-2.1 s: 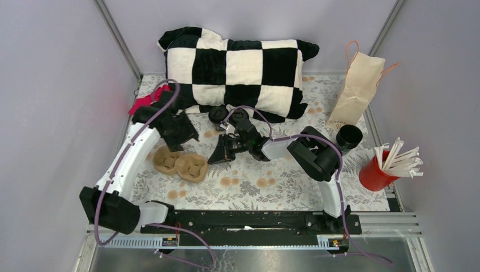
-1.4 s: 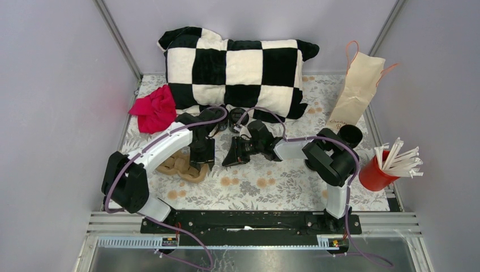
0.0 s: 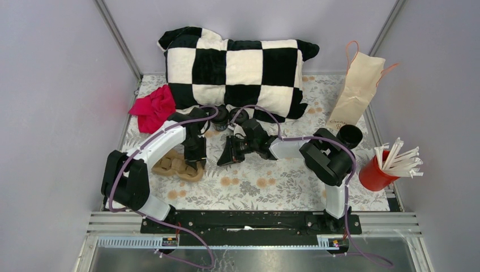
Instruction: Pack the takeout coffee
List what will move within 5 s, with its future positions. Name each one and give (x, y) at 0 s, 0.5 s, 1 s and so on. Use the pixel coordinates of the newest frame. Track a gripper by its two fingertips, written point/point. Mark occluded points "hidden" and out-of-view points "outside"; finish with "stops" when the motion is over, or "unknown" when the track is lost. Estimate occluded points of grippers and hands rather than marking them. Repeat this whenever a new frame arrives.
brown pulp cup carrier: (178, 165) (177, 165) (178, 164) (178, 163) (176, 161) (176, 153) (178, 136) (175, 124) (171, 118) (172, 117) (177, 116)
paper bag with orange handles: (357, 89) (357, 89) (357, 89) (357, 89) (357, 89) (357, 89) (357, 89) (357, 89) (357, 90) (351, 92) (329, 94)
robot's left gripper: (197, 168)/(204, 168) (199, 169)/(202, 169) (201, 165)/(203, 164) (201, 163)/(204, 163) (199, 160)/(202, 159) (188, 134)/(189, 134) (183, 126)/(183, 126) (170, 110)/(170, 110) (170, 109)/(170, 109) (170, 106)/(170, 106) (177, 107)/(177, 107)
robot's right gripper: (217, 164)/(219, 164) (215, 164)/(217, 165) (206, 165)/(211, 167) (204, 164)/(208, 167) (205, 164)/(210, 166) (210, 157)/(218, 157) (271, 90)/(288, 88) (322, 56)/(341, 58) (342, 57)/(364, 62) (343, 74)/(343, 74) (324, 64)/(324, 64)

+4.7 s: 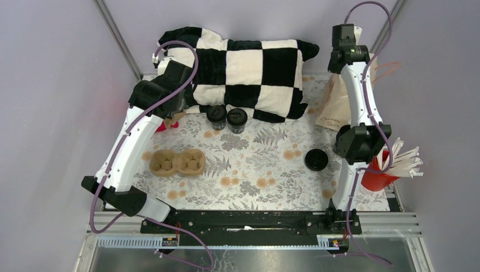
brown pulp cup carrier: (173, 116) (181, 115) (187, 113) (196, 111) (226, 109) (256, 108) (261, 121) (263, 127) (263, 141) (271, 146) hidden
paper bag with orange handles: (345, 93) (315, 95) (277, 144) (277, 152) (276, 154) (275, 155) (275, 155) (272, 155) (278, 155) (280, 153) (276, 147)
robot's left gripper: (173, 106)/(173, 106) (179, 106)/(179, 106) (185, 105)/(185, 105) (187, 103)/(187, 103) (200, 95)/(200, 95) (251, 95)/(251, 95) (246, 121)/(246, 121) (255, 127)/(255, 127) (251, 134)/(251, 134) (257, 139)/(257, 139) (257, 152)/(257, 152)
robot's right gripper: (339, 71)/(339, 71) (304, 84)/(304, 84) (267, 137)/(267, 137) (241, 146)/(264, 135) (263, 112)/(291, 105) (301, 107)/(330, 106) (290, 129)/(307, 126) (285, 125)/(285, 125) (272, 124)/(272, 124) stops

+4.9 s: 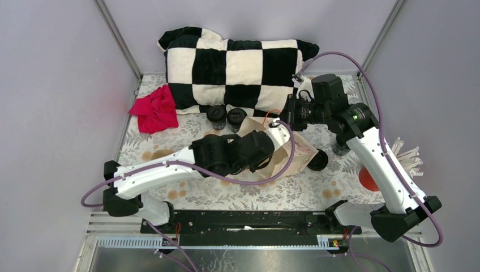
robot's left gripper: (258, 152)/(258, 152) (256, 141)/(256, 141) (256, 145)/(256, 145) (263, 145)/(263, 145) (248, 139)/(248, 139) (247, 147)/(247, 147) (259, 140)/(259, 140) (262, 138)/(262, 138) (259, 132)/(272, 146) (213, 117)/(237, 117) (230, 142)/(242, 139)
robot's right gripper: (271, 126)/(271, 126) (266, 127)/(266, 127) (274, 121)/(274, 121) (274, 115)/(274, 115) (259, 119)/(259, 119) (267, 120)/(267, 120) (278, 119)/(278, 119) stops

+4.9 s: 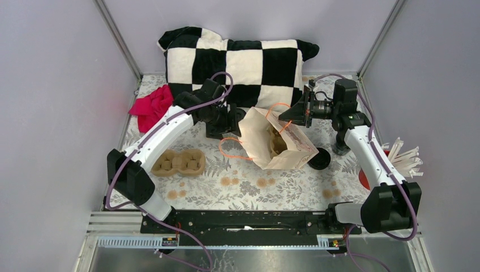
brown pulp cup carrier: (277, 142) (266, 140) (261, 138) (263, 139) (259, 143) hidden (271, 159) (277, 152) (269, 154) (261, 158) hidden
paper bag with orange handles: (275, 140) (265, 139) (259, 139) (262, 138) (264, 136) (259, 155) (267, 146) (276, 151) (264, 152) (261, 150) (254, 160)
robot's left gripper: (224, 138)/(240, 135) (239, 139)/(239, 139) (232, 138)/(232, 138) (236, 136)/(236, 136) (241, 132)/(241, 132) (249, 129)/(249, 129) (260, 134)/(260, 134) (245, 157)/(245, 157) (241, 150)/(241, 150) (233, 139)/(233, 139) (233, 127)/(233, 127)
robot's right gripper: (279, 117)/(279, 117) (279, 119)/(280, 122) (268, 130)/(281, 132) (263, 141)/(284, 132) (273, 137)/(278, 135) (288, 150)/(288, 150) (288, 144)/(288, 144) (287, 141)/(287, 141) (280, 144)/(280, 144) (280, 135)/(280, 135) (273, 135)/(273, 135)

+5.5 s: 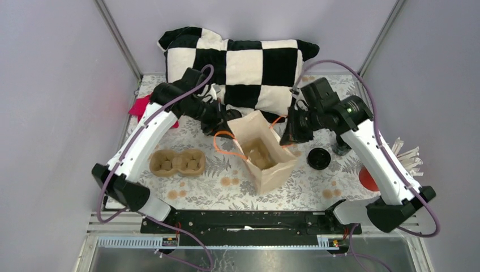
brown pulp cup carrier: (262, 158) (267, 149) (267, 132) (257, 145) (247, 158) (243, 164) (243, 164) (242, 165) (232, 168) (221, 158) (212, 163)
brown pulp cup carrier: (178, 163) (178, 163) (178, 163) (178, 163) (178, 163) (178, 163) (178, 163) (178, 163) (177, 163) (173, 163) (166, 162)
paper bag with orange handles: (263, 153) (263, 147) (265, 134) (257, 143) (248, 153) (242, 157) (244, 157) (241, 158) (229, 159) (215, 150) (207, 159)
robot's left gripper: (233, 136)/(233, 136) (235, 138)/(235, 138) (237, 134)/(237, 134) (236, 138)/(236, 138) (211, 147)/(211, 147) (192, 113)/(217, 107) (216, 119)/(234, 119) (228, 120)/(229, 121) (199, 136)/(199, 136) (171, 142)/(171, 142) (167, 139)/(167, 139)
robot's right gripper: (281, 143)/(281, 143) (271, 139)/(271, 139) (273, 127)/(273, 127) (271, 134)/(271, 134) (250, 134)/(264, 129) (275, 104)/(300, 99) (288, 119)/(311, 119) (277, 119)/(298, 117) (255, 124)/(273, 120) (234, 120)/(251, 111) (234, 126)/(250, 117)

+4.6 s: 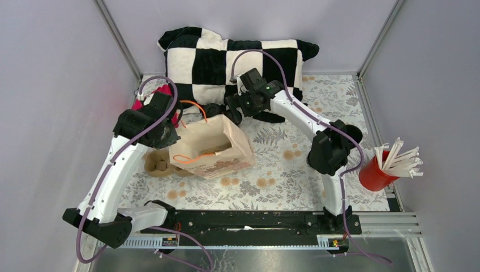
brown pulp cup carrier: (219, 156) (211, 165) (211, 176) (211, 175) (211, 175) (211, 175) (213, 174) (217, 165) (220, 160) (222, 157) (223, 156)
paper bag with orange handles: (212, 148) (205, 161) (206, 170) (207, 169) (208, 169) (208, 169) (209, 168) (213, 161) (218, 156) (223, 152) (226, 150)
black lidded coffee cup: (233, 121) (233, 121) (233, 121) (233, 121) (233, 121) (233, 121) (237, 119) (264, 105) (263, 108) (244, 123) (229, 139)
robot's left gripper: (170, 142)/(170, 142) (169, 141)/(169, 141) (180, 146)/(180, 146) (183, 146)/(183, 146) (183, 146)/(183, 146) (184, 146)/(184, 146) (184, 146)/(184, 146) (194, 133)/(194, 133) (212, 119)/(212, 119) (205, 114)/(205, 114) (203, 123)/(203, 123)
robot's right gripper: (234, 121)/(251, 113) (233, 126)/(249, 117) (224, 113)/(238, 106) (223, 119)/(237, 109) (224, 121)/(237, 109) (224, 122)/(237, 110) (226, 120)/(238, 110) (258, 101)/(274, 93) (275, 92)/(293, 84) (254, 119)/(262, 105) (226, 139)/(238, 123)

